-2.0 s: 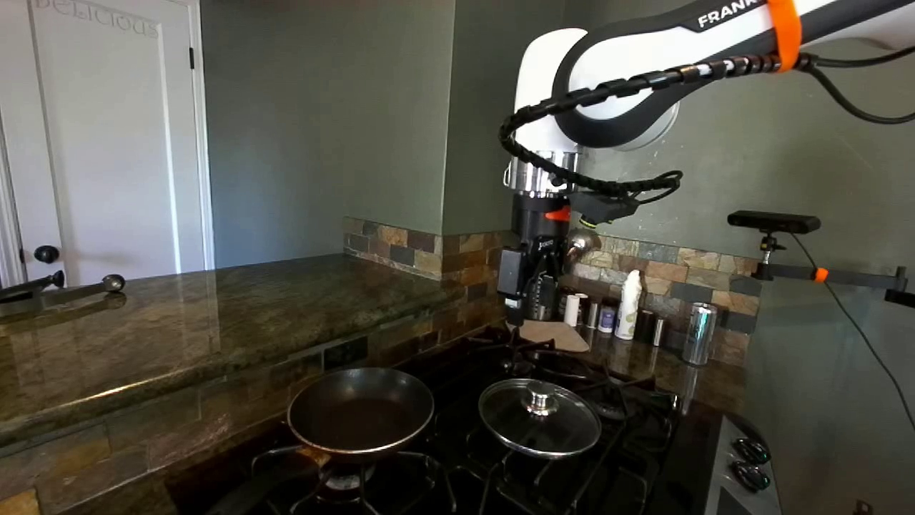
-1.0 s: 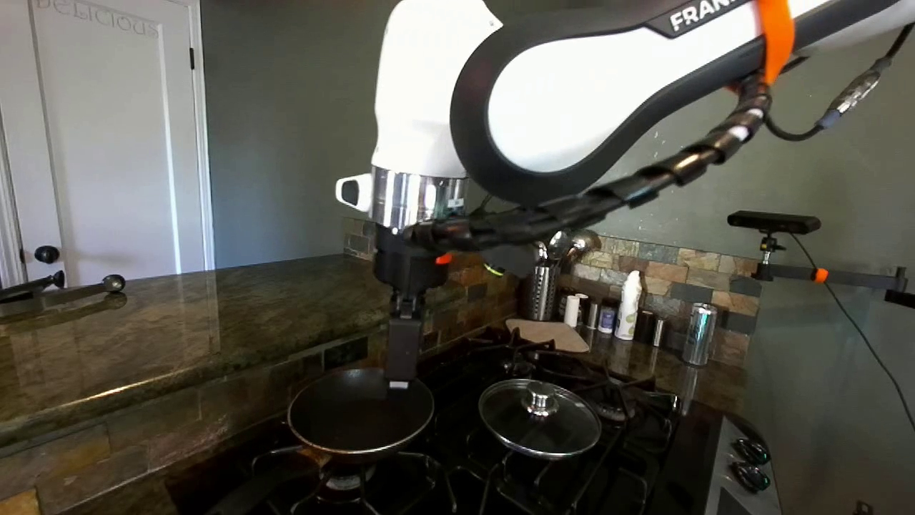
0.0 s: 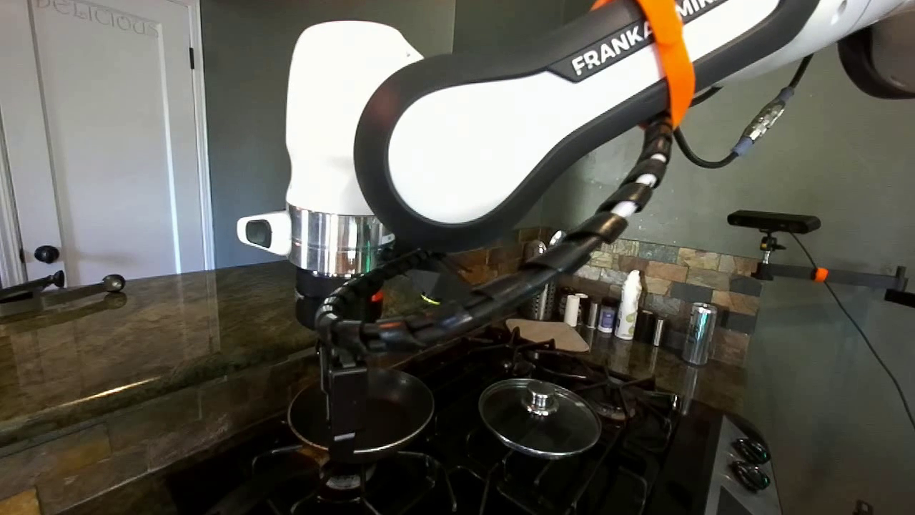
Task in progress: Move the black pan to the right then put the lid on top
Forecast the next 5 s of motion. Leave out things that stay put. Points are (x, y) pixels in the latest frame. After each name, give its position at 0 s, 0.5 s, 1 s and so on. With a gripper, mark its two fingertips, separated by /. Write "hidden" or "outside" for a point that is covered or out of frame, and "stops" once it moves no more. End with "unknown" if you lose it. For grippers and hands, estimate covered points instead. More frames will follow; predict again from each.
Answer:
gripper: (332, 388)/(343, 447) (297, 396)/(326, 455) (300, 424)/(342, 477) (301, 440)/(350, 486) (282, 436)/(331, 480) (265, 448)/(314, 490) (265, 467)/(302, 496) (263, 471)/(302, 502) (277, 484)/(296, 498) (285, 483)/(294, 490) (296, 476)/(296, 476)

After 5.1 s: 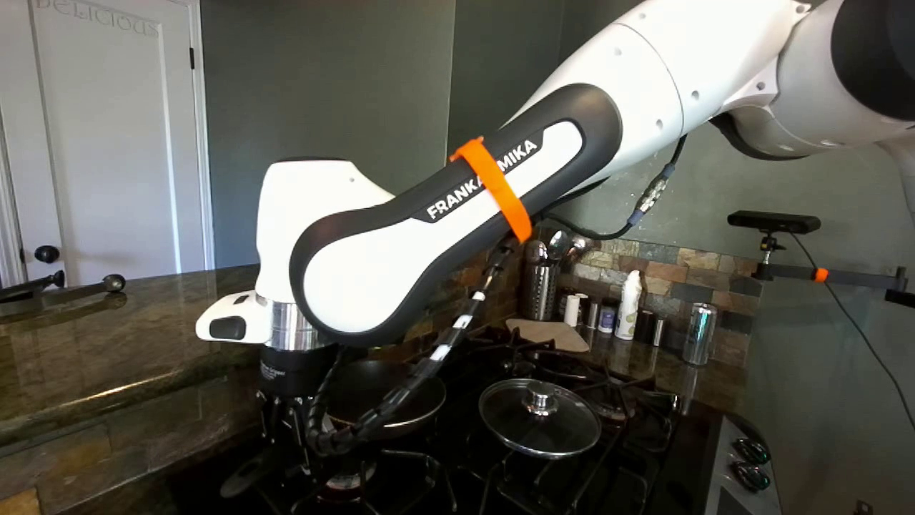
black frying pan: (359, 406) (357, 410) (357, 413) (357, 413) (357, 413) (358, 413) (361, 412) (368, 407) (391, 401) (403, 401) (409, 398)
gripper: (296, 476)/(296, 476) (282, 474)/(302, 491) (282, 452)/(326, 488) (311, 429)/(357, 460) (308, 430)/(357, 460) (310, 441)/(354, 465) (319, 450)/(345, 464) (326, 443)/(350, 458) (347, 426)/(368, 442) (356, 425)/(377, 442) (364, 424)/(385, 440)

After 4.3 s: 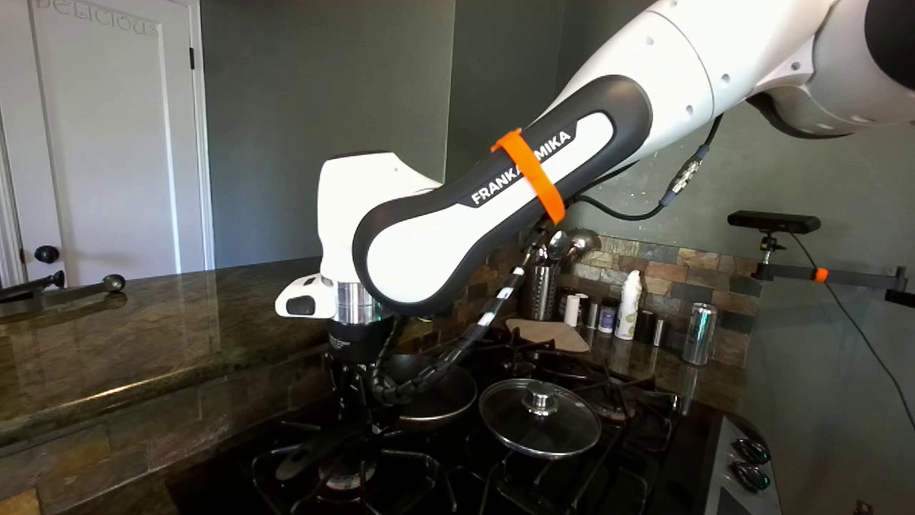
black frying pan: (402, 401) (406, 401) (418, 391) (432, 381) (447, 371) (456, 368) (466, 363) (479, 357) (489, 353) (496, 351) (503, 348)
gripper: (355, 424)/(376, 441) (359, 427)/(380, 443) (374, 414)/(395, 429) (391, 403)/(410, 417) (413, 387)/(431, 400) (413, 388)/(432, 401) (429, 384)/(448, 395) (439, 375)/(457, 386) (450, 369)/(468, 380) (453, 368)/(470, 379) (461, 364)/(478, 375)

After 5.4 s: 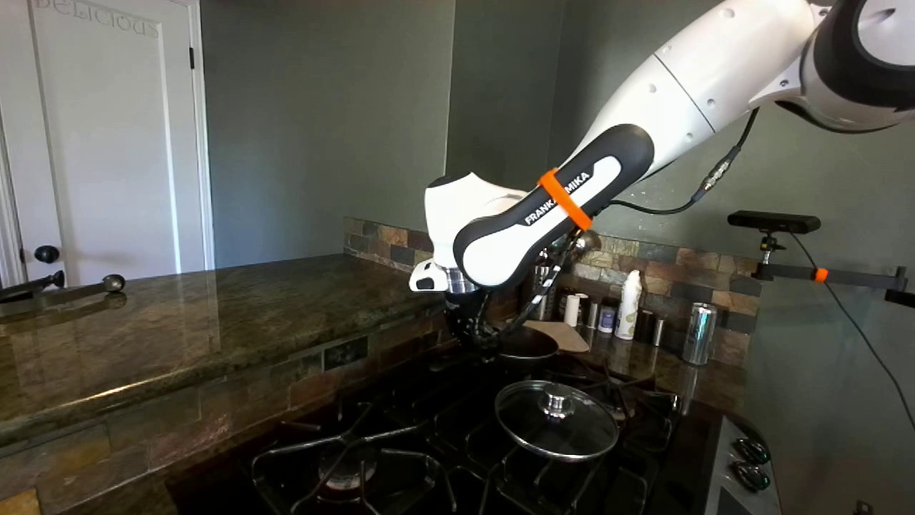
black frying pan: (509, 346) (521, 344) (530, 342) (536, 341) (531, 340) (523, 339) stops
gripper: (471, 358)/(486, 368) (483, 353)/(498, 363) (489, 351)/(503, 362) (495, 348)/(508, 359) (484, 344)/(495, 355) (478, 347)/(489, 359) (472, 335)/(491, 357) (480, 333)/(491, 358) (504, 334)/(501, 360) (537, 348)/(527, 373) (555, 359)/(545, 386)

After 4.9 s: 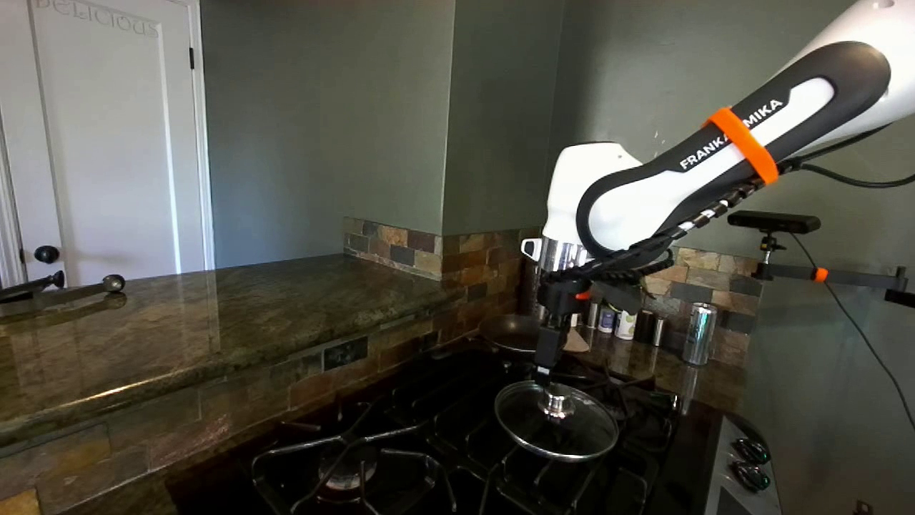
glass lid with metal knob: (556, 419) (556, 419) (556, 419) (556, 419) (556, 419) (556, 418) (554, 399) (552, 380) (551, 363) (553, 354) (546, 332)
gripper: (554, 358)/(544, 385) (560, 366)/(548, 392) (559, 373)/(547, 396) (562, 382)/(551, 406) (560, 394)/(554, 408) (559, 394)/(554, 407) (559, 379)/(555, 392) (554, 353)/(549, 365) (555, 344)/(549, 355) (560, 336)/(554, 346) (553, 314)/(545, 322)

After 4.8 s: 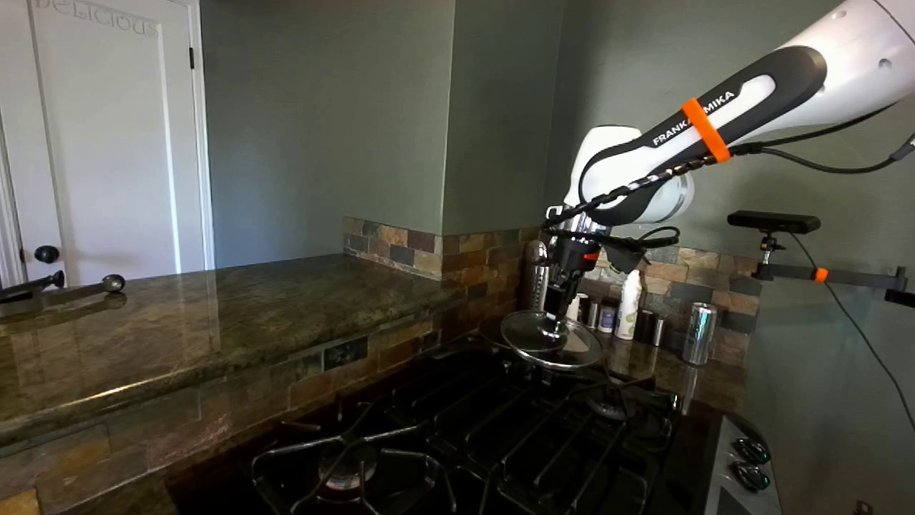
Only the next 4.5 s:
glass lid with metal knob: (552, 339) (538, 322) (531, 321) (523, 322) (516, 323) (516, 329) (518, 330) stops
gripper: (558, 322)/(551, 330) (544, 306)/(536, 314) (536, 305)/(527, 311) (531, 310)/(522, 315) (525, 311)/(514, 315) (524, 316)/(513, 320) stops

